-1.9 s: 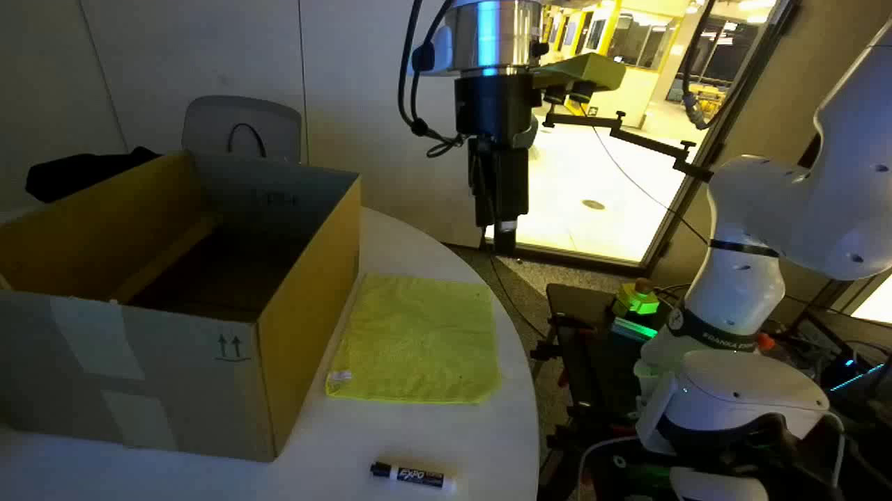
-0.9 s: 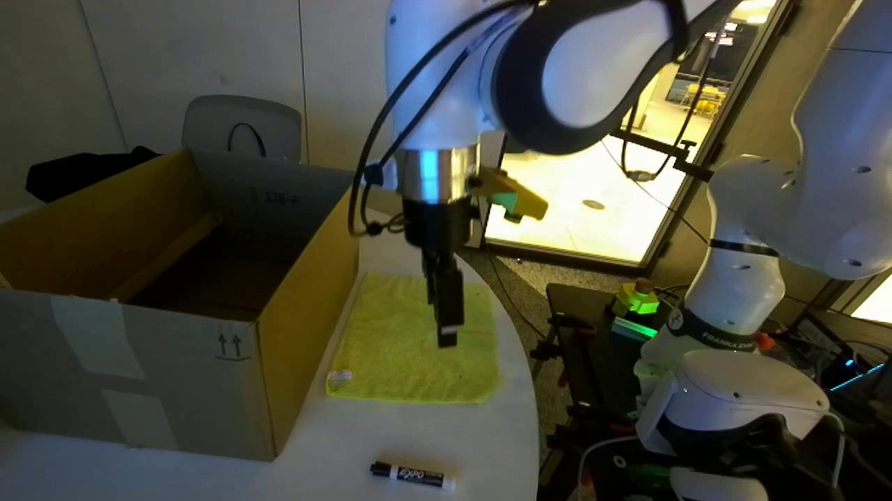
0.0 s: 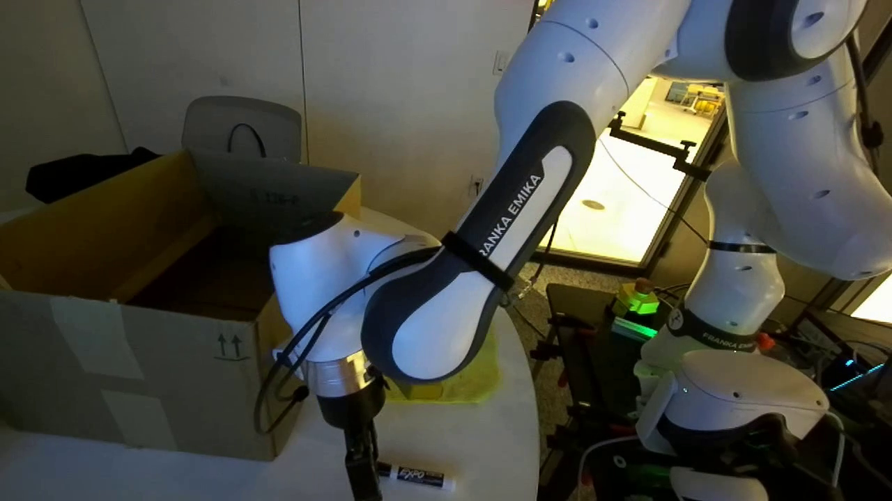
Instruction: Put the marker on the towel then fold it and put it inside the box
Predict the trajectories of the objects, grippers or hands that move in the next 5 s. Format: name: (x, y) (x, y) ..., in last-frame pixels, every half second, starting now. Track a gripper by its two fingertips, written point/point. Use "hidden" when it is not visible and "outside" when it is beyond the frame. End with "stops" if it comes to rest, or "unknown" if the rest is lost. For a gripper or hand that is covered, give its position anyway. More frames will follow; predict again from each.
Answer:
black Expo marker: (413, 476) (411, 481) (410, 486) (405, 493) (402, 485) (400, 451) (398, 417) (404, 386) (418, 358) (432, 329) (438, 338)
gripper: (369, 438)/(374, 495) (392, 443)/(401, 500) (411, 467)/outside (410, 473)/outside (408, 492)/outside (404, 496)/(404, 499) (394, 454)/(394, 454) (407, 385)/(407, 385) (428, 355)/(428, 355) (433, 335)/(433, 335) (440, 328)/(431, 343)

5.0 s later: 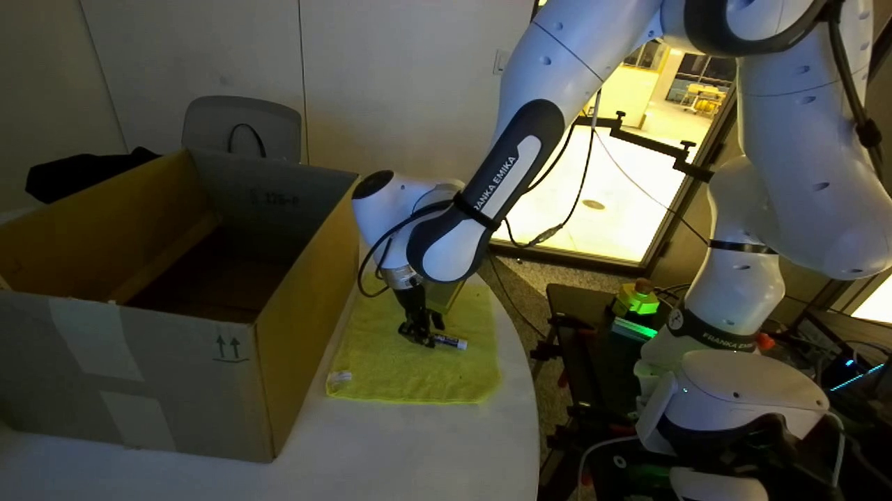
gripper: (440, 328)/(431, 343) (432, 315)/(413, 350) (393, 355)/(377, 398) (390, 385)/(381, 429) (393, 384)/(384, 425) (394, 385)/(385, 425) (392, 400)/(388, 418) (393, 406)/(393, 406) (394, 369)/(394, 370) (409, 330)/(408, 331) (436, 310)/(436, 310)

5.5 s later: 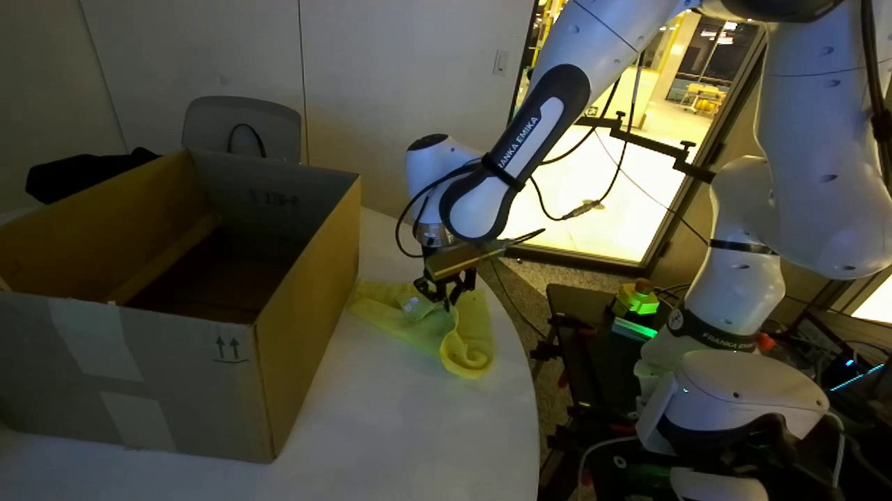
yellow towel: (429, 323) (429, 323) (429, 323) (429, 323) (430, 322) (431, 320) (431, 317) (430, 317) (428, 316) (415, 322) (407, 349)
gripper: (451, 307)/(448, 308) (443, 300)/(420, 309) (452, 270)/(430, 285) (455, 272)/(447, 289) (453, 284)/(450, 300) (450, 291)/(449, 301) (447, 298)/(447, 299) (437, 300)/(437, 300) (425, 289)/(425, 290) (393, 306)/(394, 306) (396, 385)/(396, 385)

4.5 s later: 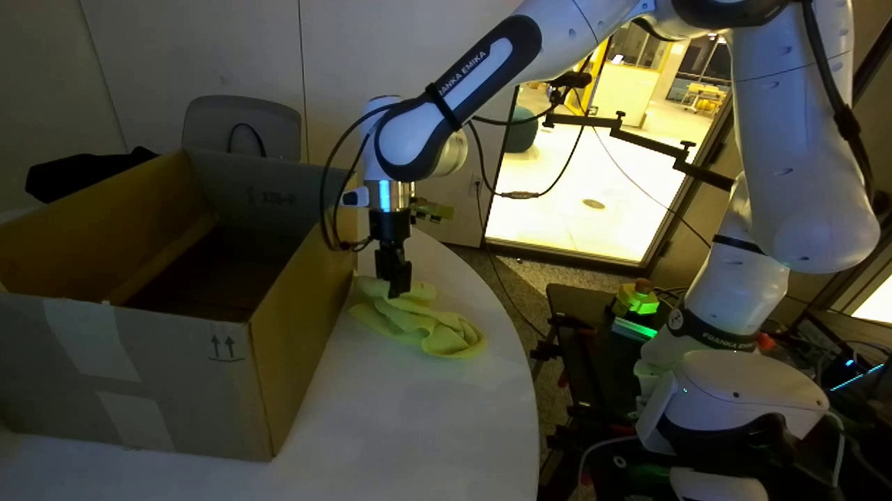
yellow towel: (415, 320) (407, 347) (407, 353) (407, 349) (407, 347) (407, 347) (407, 347) (407, 347) (407, 347) (405, 346) (399, 345)
gripper: (395, 301)/(395, 301) (395, 382)/(395, 382) (392, 385)/(402, 395) (391, 361)/(409, 383) (417, 361)/(429, 388) (446, 361)/(450, 395) (478, 349)/(475, 381) (488, 330)/(491, 361) (477, 322)/(484, 353) (462, 330)/(471, 361) (459, 336)/(464, 353)

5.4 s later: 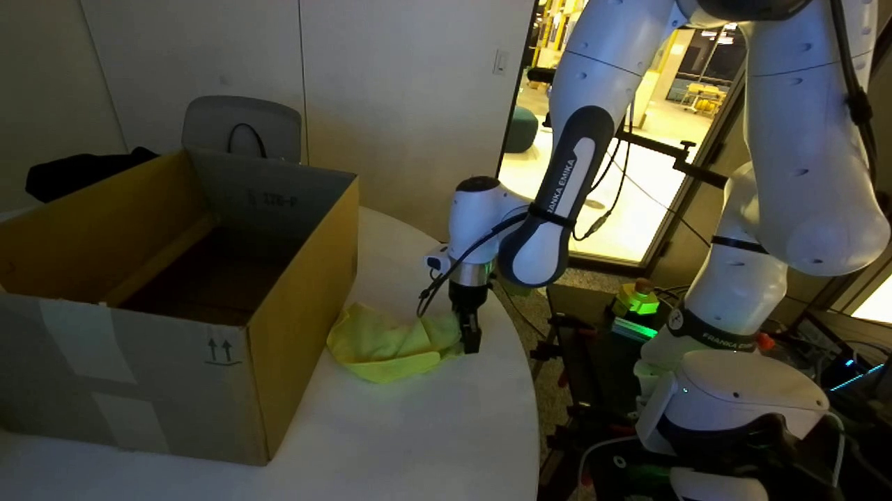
yellow towel: (394, 344) (400, 336) (405, 328) (403, 318) (389, 325) (383, 341) (382, 347) (381, 364) (381, 368) stops
gripper: (462, 343)/(463, 346) (476, 332)/(476, 333) (476, 298)/(476, 298) (454, 277)/(454, 277) (421, 294)/(421, 294) (417, 334)/(417, 335) (420, 358)/(421, 359) (409, 393)/(412, 394) (389, 388)/(411, 402) (376, 356)/(413, 382) (385, 333)/(409, 363)

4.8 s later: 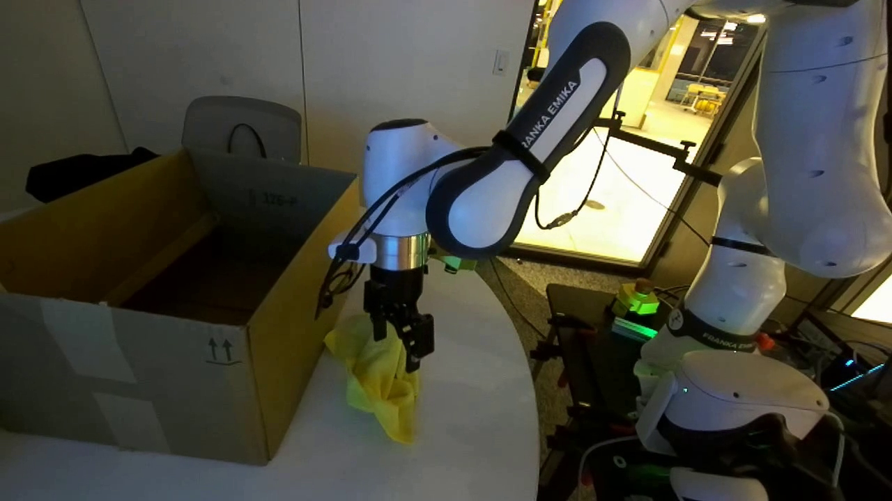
yellow towel: (378, 374) (378, 374) (378, 374) (378, 375) (378, 376) (378, 376) (379, 371) (383, 363) (357, 298) (324, 219) (251, 167)
gripper: (380, 339)/(412, 368) (388, 338)/(409, 368) (383, 353)/(402, 384) (377, 345)/(392, 379) (384, 361)/(403, 395) (384, 367)/(401, 397) (392, 379)/(398, 390) (400, 375)/(400, 375) (394, 313)/(394, 313) (350, 234)/(350, 234) (265, 188)/(265, 188)

